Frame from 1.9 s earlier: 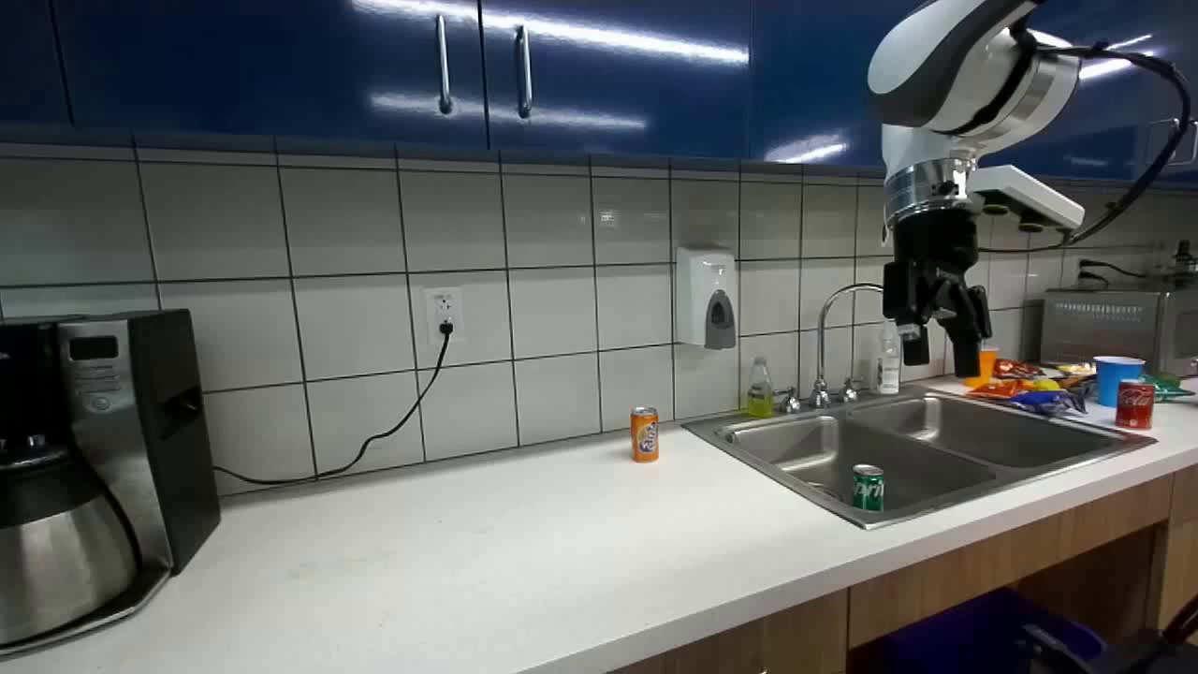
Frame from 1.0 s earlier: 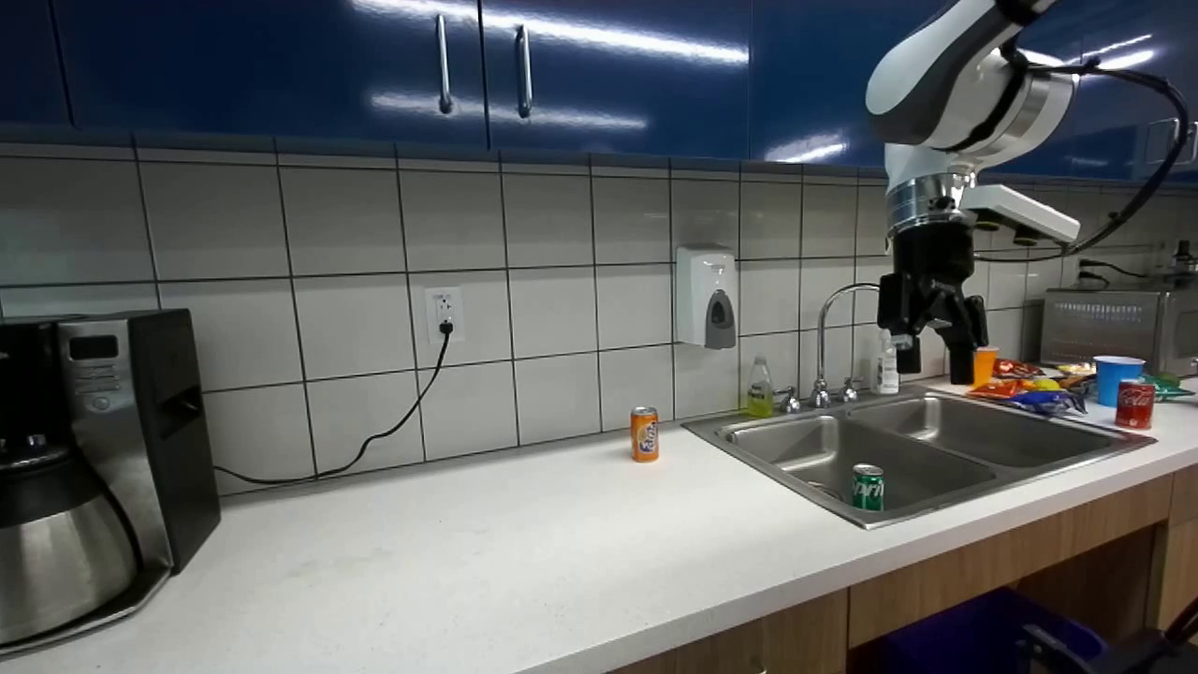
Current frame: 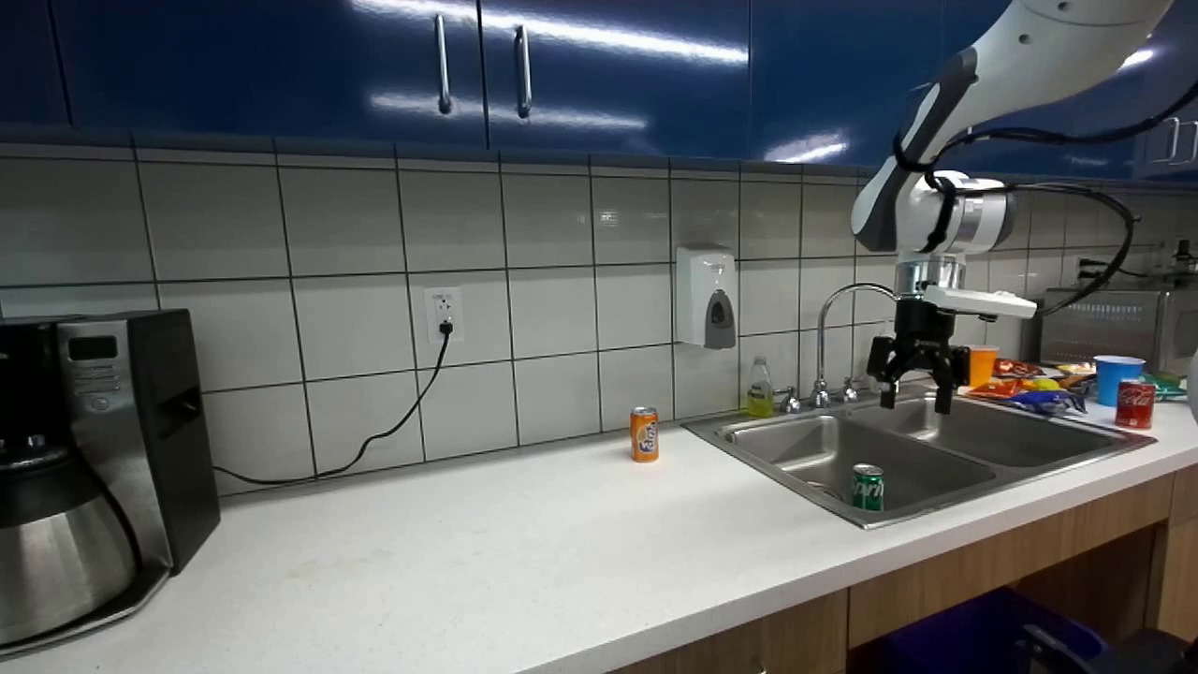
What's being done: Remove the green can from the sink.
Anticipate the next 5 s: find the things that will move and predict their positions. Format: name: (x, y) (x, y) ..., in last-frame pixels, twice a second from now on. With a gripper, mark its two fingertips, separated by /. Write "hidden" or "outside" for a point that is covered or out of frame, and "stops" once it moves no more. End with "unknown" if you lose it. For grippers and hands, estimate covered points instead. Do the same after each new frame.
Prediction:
gripper: (940, 413)/(892, 409) (932, 426)/(886, 424) (921, 446)/(877, 446) (910, 458)/(868, 460) (906, 471)/(864, 474) (907, 478)/(865, 481) (902, 481)/(860, 484) (897, 481)/(856, 485) (891, 481)/(850, 484) (890, 482)/(849, 485) (883, 489)/(856, 491)

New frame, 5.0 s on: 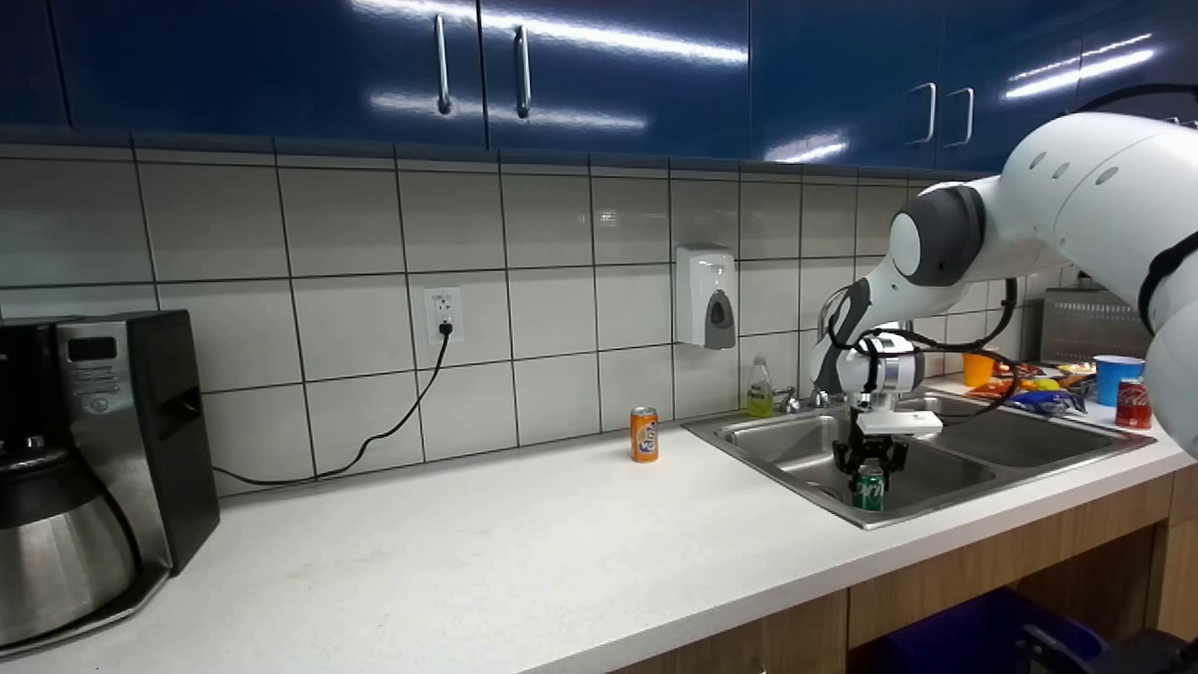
green Sprite can: (869, 491) (866, 489) (856, 470) (857, 452) (869, 440) (865, 441) (850, 449) (812, 459) (801, 470) (801, 480) (801, 491)
gripper: (883, 489)/(856, 491) (880, 488)/(853, 490) (868, 468)/(841, 470) (870, 443)/(843, 444) (885, 432)/(855, 432) (891, 429)/(860, 430) (865, 438)/(836, 441) (826, 449)/(798, 453) (814, 459)/(787, 463) (818, 476)/(791, 482) (815, 479)/(788, 485)

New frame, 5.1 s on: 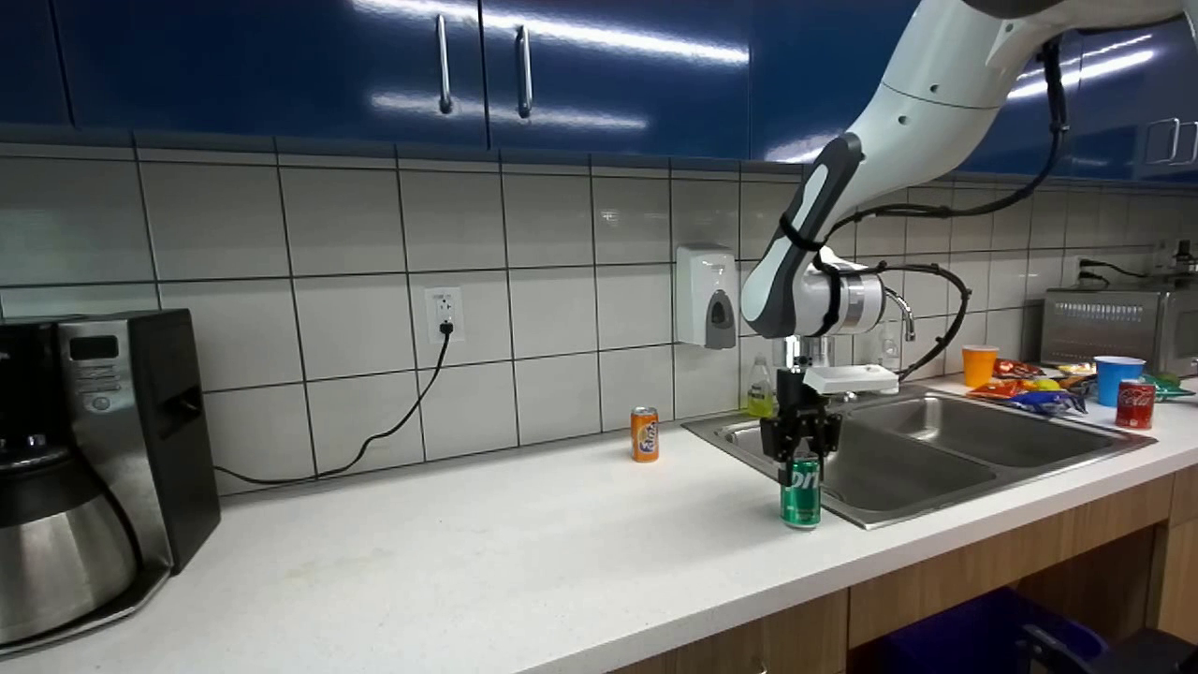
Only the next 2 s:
gripper: (814, 479)/(787, 485) (816, 477)/(784, 484) (821, 471)/(781, 480) (821, 446)/(783, 455) (831, 430)/(792, 438)

